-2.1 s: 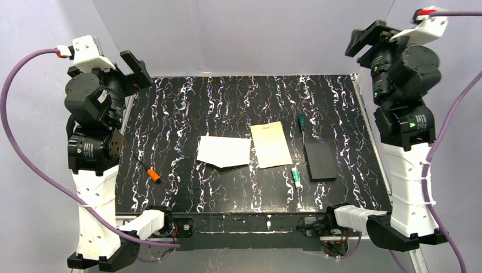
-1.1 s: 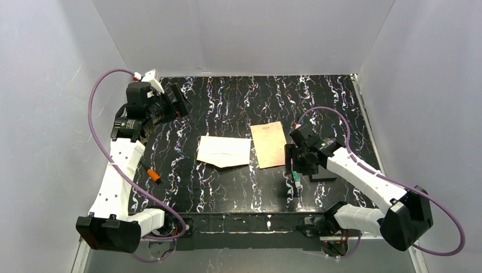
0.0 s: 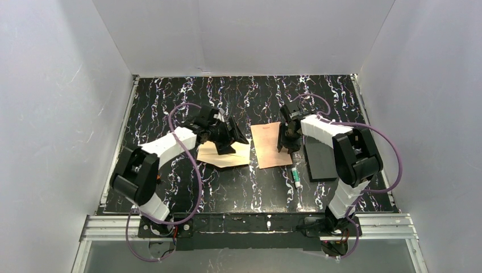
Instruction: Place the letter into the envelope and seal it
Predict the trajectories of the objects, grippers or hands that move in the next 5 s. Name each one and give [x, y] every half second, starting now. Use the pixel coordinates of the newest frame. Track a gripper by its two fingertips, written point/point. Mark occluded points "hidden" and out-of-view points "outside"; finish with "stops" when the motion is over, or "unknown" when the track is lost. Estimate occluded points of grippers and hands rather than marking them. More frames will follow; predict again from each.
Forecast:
cream envelope: [224, 152] [223, 158] [227, 160] [228, 161] [223, 159] [220, 155] [216, 155] stops
robot's left gripper: [237, 151]/[248, 143] [249, 163]/[258, 156] [259, 161]/[268, 154] [256, 161]/[268, 150] [250, 157]/[260, 145] [254, 147]/[262, 136] [250, 137]/[258, 129] [245, 140]/[256, 133] [237, 147]/[251, 139] [243, 158]/[256, 147] [248, 164]/[261, 153]
robot's right gripper: [280, 150]/[288, 152] [282, 150]/[288, 152] [276, 151]/[282, 155] [271, 150]/[279, 156] [269, 151]/[277, 158] [269, 152]/[277, 158] [269, 153]/[278, 158] [270, 154]/[278, 159] [269, 151]/[276, 159] [271, 143]/[279, 151] [273, 128]/[283, 133]

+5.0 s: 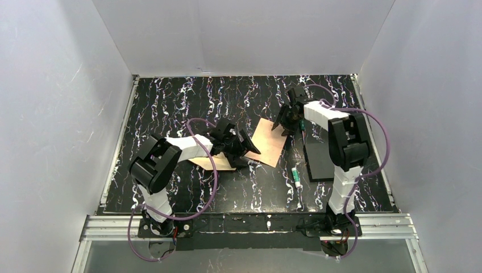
tan paper letter: [268, 142] [268, 146] [266, 147] [267, 144] [260, 136] [253, 129] [247, 127] [250, 129] [250, 121] [248, 74] [248, 59]
robot's left gripper: [247, 164]/[260, 153] [252, 164]/[263, 151] [249, 158]/[257, 147] [254, 147]/[257, 143] [255, 126]/[255, 126] [241, 117]/[241, 117] [235, 123]/[235, 123] [236, 124]/[236, 124] [229, 111]/[238, 132] [216, 77]/[234, 88] [232, 76]/[238, 78]
robot's right gripper: [273, 129]/[282, 134] [276, 132]/[284, 139] [276, 136]/[283, 144] [274, 139]/[281, 148] [272, 120]/[285, 128] [255, 88]/[263, 80] [243, 116]/[245, 105] [240, 117]/[240, 113] [240, 105]/[240, 105] [257, 54]/[257, 54] [268, 34]/[268, 34]

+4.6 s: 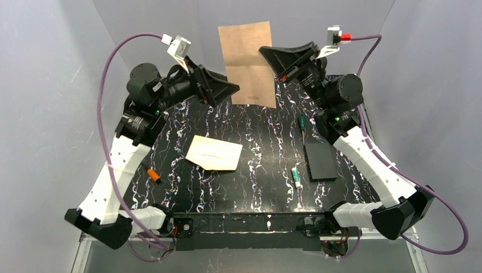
tan paper letter: [248, 65] [248, 58] [246, 54] [240, 74] [233, 104] [230, 116] [229, 123] [234, 104] [236, 75] [234, 56] [233, 59]
robot's left gripper: [224, 76]/[238, 84] [234, 74]/[238, 76] [235, 70]/[235, 71] [223, 80]/[223, 80] [221, 95]/[221, 96] [226, 107]/[226, 107] [225, 117]/[225, 117] [221, 101]/[220, 119] [210, 83]/[215, 91] [220, 69]/[220, 68] [226, 67]/[226, 67]
robot's right gripper: [261, 46]/[261, 46] [269, 34]/[269, 34] [266, 34]/[266, 34] [264, 42]/[277, 37] [251, 64]/[269, 59] [239, 106]/[248, 92] [236, 123]/[236, 120] [240, 109]/[240, 109] [246, 73]/[246, 73] [240, 60]/[240, 60] [236, 57]/[239, 58]

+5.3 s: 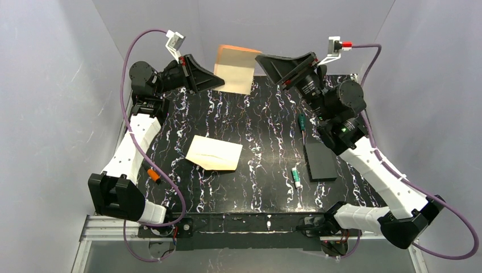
tan paper letter: [236, 69] [237, 88] [234, 88] [232, 86] [230, 82] [236, 73] [240, 100] [238, 126] [236, 127] [237, 111] [241, 97]
robot's left gripper: [225, 80]/[225, 80] [224, 94]/[224, 94] [224, 91]/[224, 91] [223, 86]/[223, 86] [221, 80]/[221, 81] [216, 82]/[216, 91] [204, 83]/[208, 93] [230, 110]/[229, 118] [230, 126]/[229, 127] [232, 108]/[232, 108] [231, 91]/[231, 91]
robot's right gripper: [258, 54]/[266, 55] [243, 57]/[259, 59] [233, 83]/[247, 80] [241, 81]/[244, 78] [243, 76]/[243, 75] [248, 69]/[248, 69] [252, 80]/[252, 80] [239, 119]/[239, 119] [237, 119]/[237, 119] [242, 113]/[253, 107] [242, 90]/[242, 90]

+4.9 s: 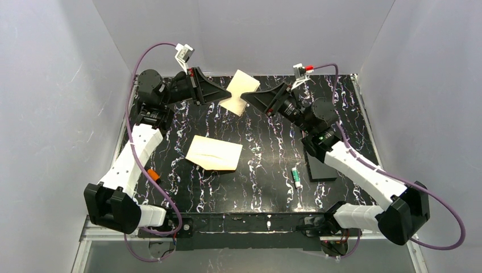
tan paper letter: [240, 93] [246, 108] [252, 123] [254, 125] [255, 124] [255, 127] [249, 142] [246, 148] [251, 147] [257, 147] [255, 147]
cream envelope: [215, 153] [215, 153] [215, 153] [215, 153] [217, 153] [224, 151] [231, 148] [233, 146] [236, 147] stops
robot's left gripper: [232, 93]/[232, 93] [227, 89]/[227, 90] [181, 130]/[189, 123] [182, 155]/[185, 152] [186, 158]/[189, 155] [201, 162]/[203, 160] [212, 165]/[222, 157] [207, 136]/[222, 132] [215, 150]/[225, 145] [218, 163]/[227, 156] [219, 164]/[226, 159]
robot's right gripper: [242, 93]/[244, 92] [245, 87]/[245, 87] [254, 121]/[254, 121] [255, 123]/[255, 123] [258, 121]/[258, 121] [258, 123]/[258, 123] [257, 139]/[257, 139] [247, 146]/[247, 146] [250, 145]/[250, 145] [264, 146]/[264, 146] [259, 146]/[259, 146]

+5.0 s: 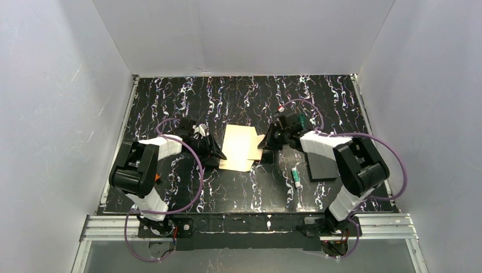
tan paper letter: [255, 147] [250, 148] [244, 147] [247, 143] stops
cream envelope: [239, 148] [237, 148] [236, 148] [240, 145] [245, 147] [247, 147] [247, 147] [245, 148] [245, 148] [246, 147] [249, 145]
robot's left gripper: [219, 164]/[226, 159] [218, 161]/[224, 157] [218, 161]/[226, 156] [214, 152]/[224, 147] [225, 141]/[228, 139] [235, 153]/[238, 151] [235, 153]/[238, 151] [230, 144]/[240, 139] [221, 150]/[231, 145] [229, 148]/[235, 145] [230, 148]/[235, 145]
robot's right gripper: [259, 146]/[259, 146] [251, 146]/[251, 146] [242, 146]/[243, 146] [245, 140]/[250, 141] [247, 144]/[256, 145] [248, 145]/[257, 145] [255, 145]/[259, 145] [255, 145]/[260, 145] [255, 145]/[257, 145] [249, 143]/[250, 144] [244, 138]/[250, 139]

